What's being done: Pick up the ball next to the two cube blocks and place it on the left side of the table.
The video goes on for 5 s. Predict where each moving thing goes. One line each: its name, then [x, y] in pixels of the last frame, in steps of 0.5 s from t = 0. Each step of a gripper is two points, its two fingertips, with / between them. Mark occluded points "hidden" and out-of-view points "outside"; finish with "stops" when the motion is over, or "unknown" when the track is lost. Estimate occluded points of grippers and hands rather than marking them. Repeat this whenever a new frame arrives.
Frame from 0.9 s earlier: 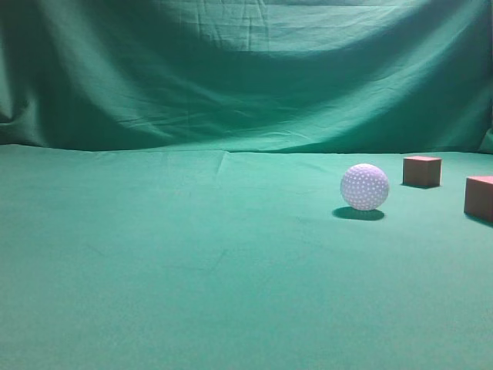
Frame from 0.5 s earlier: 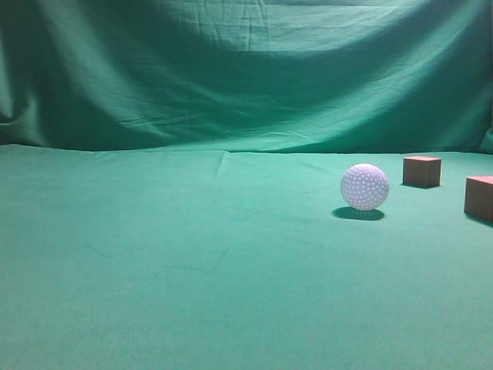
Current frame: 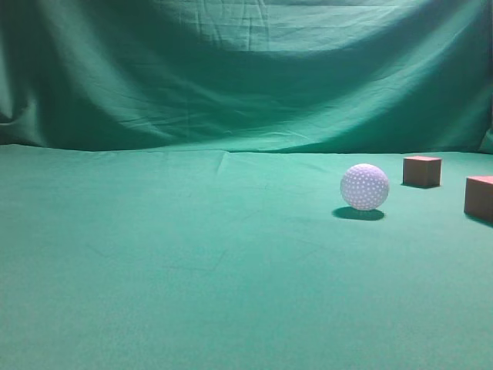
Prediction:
white dimpled ball: [364, 187] [364, 187] [364, 187] [364, 187] [364, 187] [364, 187] [366, 187] [307, 121] [127, 126] [7, 153] [0, 168]
robot's right gripper: outside outside outside outside [475, 50]/[477, 50] [338, 126]/[382, 129] [339, 197]/[377, 194] [276, 113]/[302, 117] [45, 119]/[78, 126] outside outside/[15, 170]

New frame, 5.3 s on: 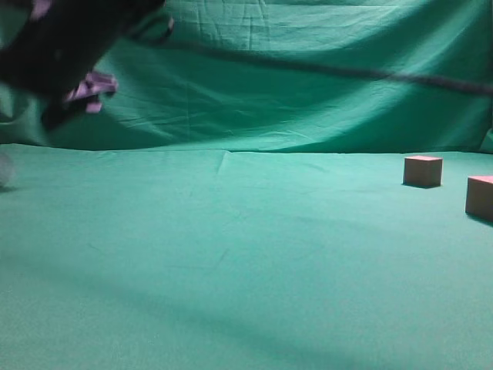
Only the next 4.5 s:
robot's right gripper: outside/[40, 97] outside outside stops

